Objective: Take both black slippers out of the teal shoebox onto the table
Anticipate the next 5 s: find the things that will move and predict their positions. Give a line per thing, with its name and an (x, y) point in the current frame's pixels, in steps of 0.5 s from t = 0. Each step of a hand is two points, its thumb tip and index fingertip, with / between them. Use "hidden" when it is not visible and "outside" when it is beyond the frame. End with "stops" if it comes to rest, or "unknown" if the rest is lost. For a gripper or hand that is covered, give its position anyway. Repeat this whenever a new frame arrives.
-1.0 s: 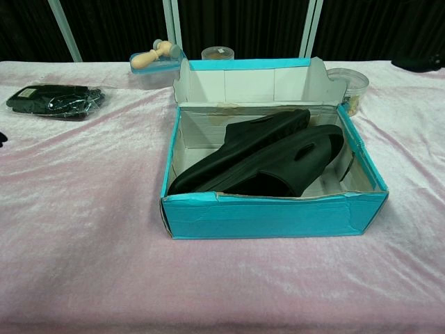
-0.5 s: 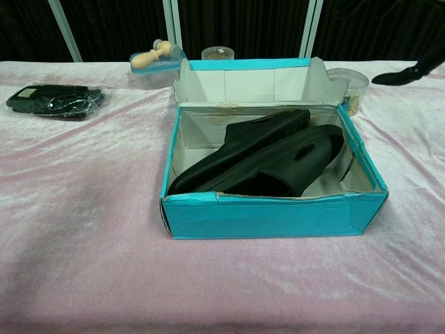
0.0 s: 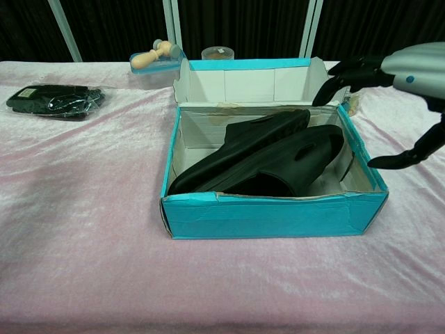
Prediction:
black slipper: (273, 167) (273, 167) (273, 167) (274, 168) (279, 171) (275, 153) (293, 87) (372, 40) (418, 78) (426, 85) (424, 137)
right robot hand: (369, 164)/(314, 104) (353, 165)/(304, 115) (340, 170)/(294, 127) (334, 174)/(290, 130) (327, 183)/(288, 134) (327, 159)/(297, 124) (352, 97)/(332, 58) (428, 53)/(414, 14) outside outside outside

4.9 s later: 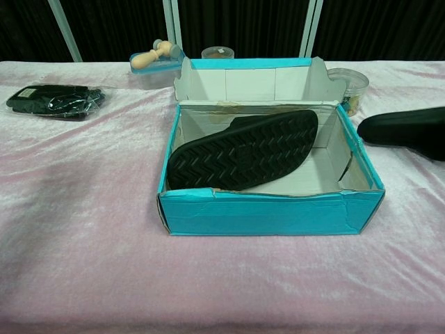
black slipper: (421, 131) (435, 159) (424, 150) stops
black slipper: (243, 151) (243, 151) (243, 151) (243, 151) (245, 152) (251, 155) (246, 142) (246, 99) (140, 65) (49, 78) (34, 128)
left robot hand: outside outside (97, 118)/(117, 38) (230, 143)/(245, 74) (244, 159)/(252, 91) (250, 170)/(254, 103) (247, 147)/(253, 105) (243, 97)/(250, 54) outside outside (24, 125)/(32, 82)

